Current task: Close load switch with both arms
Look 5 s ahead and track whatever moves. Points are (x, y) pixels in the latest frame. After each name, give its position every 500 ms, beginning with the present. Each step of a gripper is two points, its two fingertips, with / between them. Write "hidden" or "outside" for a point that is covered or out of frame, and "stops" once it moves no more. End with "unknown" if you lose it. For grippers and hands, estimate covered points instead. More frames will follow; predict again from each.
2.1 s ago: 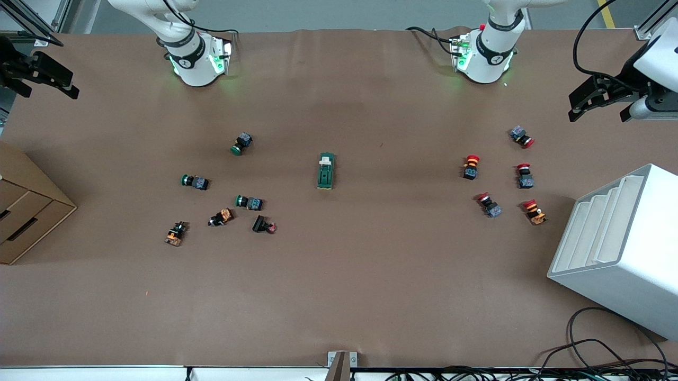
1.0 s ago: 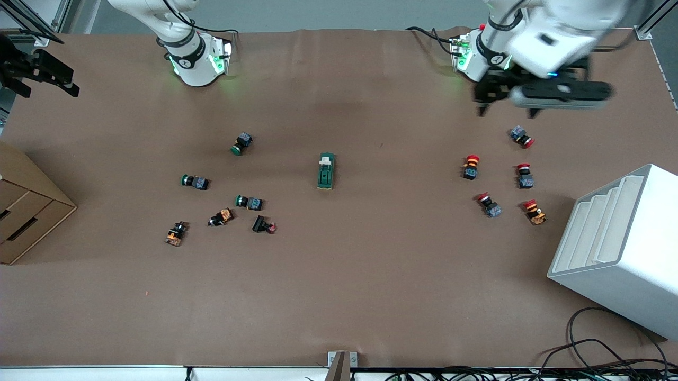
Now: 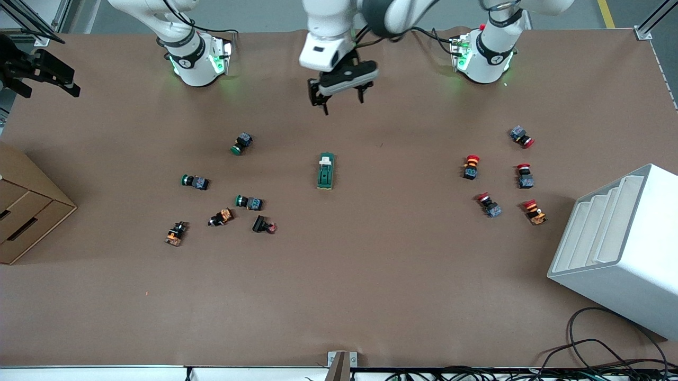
robot's left gripper: (326, 113)/(358, 102) (304, 133)/(331, 124) (309, 142)/(335, 138) (314, 151)/(340, 149) (314, 160)/(340, 160) stops
robot's right gripper: (32, 94)/(77, 93) (26, 94)/(73, 94) (17, 98)/(65, 98) (41, 135)/(84, 135) (78, 137)/(118, 142) (171, 139)/(204, 153) (236, 157)/(262, 177) (286, 162)/(307, 184) (310, 154)/(329, 175) (320, 155)/(337, 175) (322, 153)/(340, 172)

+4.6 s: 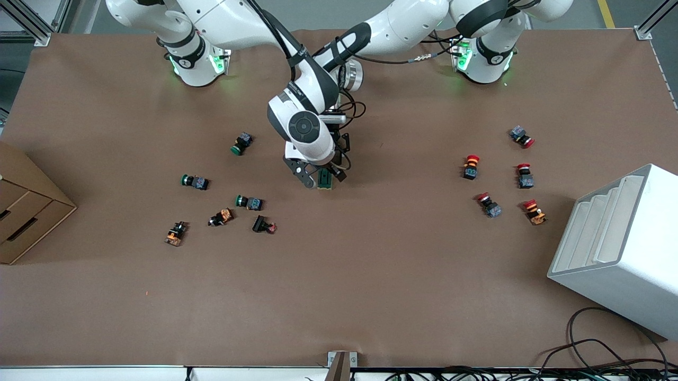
robot's right gripper: (321, 155)/(338, 175) (323, 152)/(341, 170) (325, 154)/(343, 172) (326, 157)/(343, 176) (323, 172)/(340, 192) (321, 174)/(339, 194) (320, 182)/(337, 202) (284, 206)/(306, 222) (180, 208)/(212, 212) (107, 184)/(146, 184) (58, 170)/(99, 173)

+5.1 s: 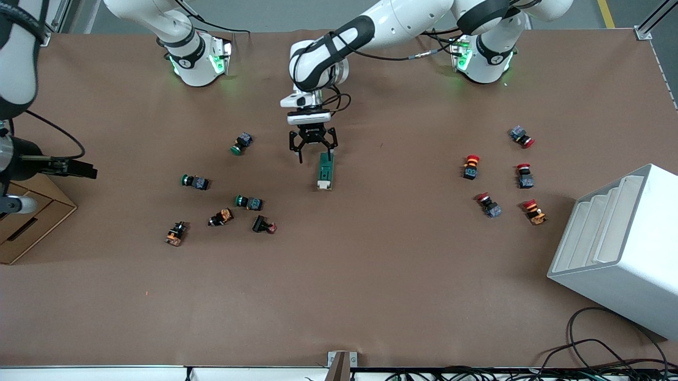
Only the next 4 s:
robot's left gripper: (302, 163)/(329, 161) (296, 167)/(325, 162) (305, 186)/(338, 183) (363, 203)/(404, 204) (476, 196)/(521, 198) (571, 188)/(621, 195) (589, 146)/(640, 149) (580, 110)/(628, 112) (573, 93)/(620, 97)
robot's right gripper: (53, 170)/(93, 174) (45, 170)/(85, 174) (47, 162)/(87, 165) (41, 141)/(83, 143) (40, 121)/(82, 123) (45, 109)/(89, 110) (41, 100)/(85, 101) (35, 100)/(80, 101) (30, 107)/(76, 108)

